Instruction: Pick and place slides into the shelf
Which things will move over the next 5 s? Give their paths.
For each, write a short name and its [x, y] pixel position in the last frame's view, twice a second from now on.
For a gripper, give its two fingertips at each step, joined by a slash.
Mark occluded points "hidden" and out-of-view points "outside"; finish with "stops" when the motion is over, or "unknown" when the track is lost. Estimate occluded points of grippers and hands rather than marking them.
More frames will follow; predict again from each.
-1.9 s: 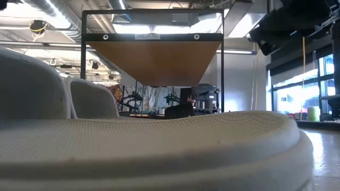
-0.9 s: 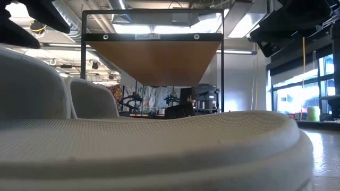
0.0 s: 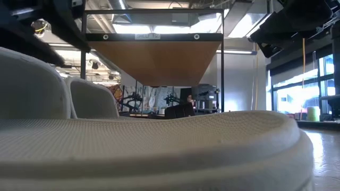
white slide sandal: [104, 122] [104, 122] [104, 122] [105, 122] [107, 122] [98, 106] [92, 86] [107, 48] [141, 8] hidden [162, 1]
white slide sandal: [141, 139] [141, 139] [141, 139] [141, 139] [142, 140] [134, 141] [133, 142] [154, 146] stops
robot's left gripper: [83, 51]/[59, 63] [53, 69]/[17, 84] [48, 86]/[15, 101] [69, 96]/[42, 110] [64, 102]/[52, 109] [57, 101]/[57, 101] [58, 62]/[57, 62] [59, 23]/[59, 23] outside outside outside

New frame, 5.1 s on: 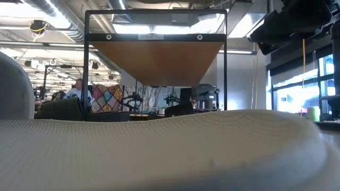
white slide sandal: [162, 1] [167, 19] [164, 47] [163, 56] [162, 63] [161, 66] stops
robot's left gripper: outside [158, 17]/[158, 17] [163, 45]/[163, 45] [161, 52]/[161, 52] [159, 60]/[159, 60] [155, 67]/[155, 67] [153, 69]/[152, 70] [153, 67]/[151, 71] [149, 47]/[146, 49] [145, 43]/[142, 42] [144, 45]/[141, 44]
robot's right gripper: [263, 29]/[254, 36] [236, 39]/[232, 43] [235, 49]/[232, 52] [235, 49]/[232, 53] [231, 48]/[229, 52] [227, 51]/[226, 55] [227, 51]/[226, 55] [227, 52]/[226, 55] [216, 46]/[217, 49] [210, 38]/[210, 42] [197, 53]/[197, 57]

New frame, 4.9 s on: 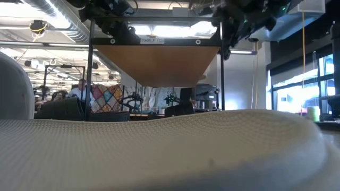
robot's left gripper: [144, 45]/[141, 44] [144, 45]/[141, 44] [142, 49]/[139, 48] [141, 50]/[138, 49] [145, 43]/[139, 42] [129, 14]/[118, 11] outside [14, 9]/outside outside outside outside
robot's right gripper: [201, 50]/[200, 53] [188, 65]/[188, 68] [189, 73]/[190, 74] [188, 71]/[189, 72] [194, 47]/[194, 49] [214, 50]/[213, 54] [252, 64]/[247, 69] [275, 27]/[264, 38] [276, 21]/[265, 33] stops

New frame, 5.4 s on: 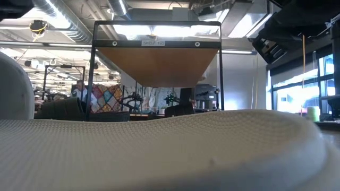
white slide sandal: [154, 146] [154, 146] [154, 146] [154, 146] [154, 146] [153, 145] [153, 144] [152, 142] [151, 141] [151, 139] [151, 138]
robot's left gripper: outside outside [22, 24]/outside outside outside outside outside outside outside [11, 67]/outside [16, 67]/outside
robot's right gripper: [275, 21]/[264, 33] [275, 21]/[264, 33] [274, 18]/[263, 30] [274, 17]/[262, 29] [274, 17]/[262, 29] [274, 16]/[262, 29] [274, 16]/[262, 28] [274, 16]/[262, 28] [273, 13]/[263, 27] outside/[314, 43] outside

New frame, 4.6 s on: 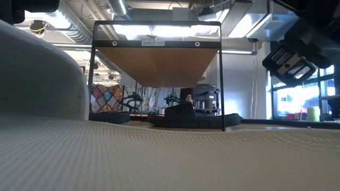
white slide sandal: [151, 139] [151, 137] [151, 135] [152, 129] [153, 123] [142, 125] hidden hidden hidden [163, 13] [163, 34]
robot's left gripper: [13, 67]/outside [16, 67]/outside [16, 62]/outside [23, 54]/outside [20, 55]/outside [21, 54]/[18, 55] outside outside outside [149, 10]/[149, 10] [151, 34]/[151, 34]
robot's right gripper: outside/[328, 45] outside outside outside/[328, 187] outside/[326, 187] outside outside outside outside/[256, 4] [261, 17]/[251, 24] [268, 26]/[259, 32]

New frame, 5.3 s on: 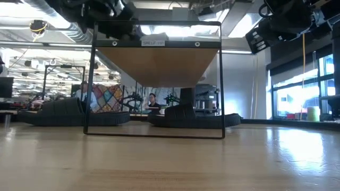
white slide sandal: [162, 46] [161, 53] [161, 55] stops
robot's left gripper: [155, 44]/[155, 44] [156, 52]/[156, 52] [150, 57]/[150, 57] [150, 59]/[150, 59] [150, 60]/[149, 61] [150, 60]/[150, 61] [151, 58]/[150, 59] stops
robot's right gripper: [267, 24]/[258, 30] [267, 24]/[257, 30] [261, 28]/[253, 34] stops

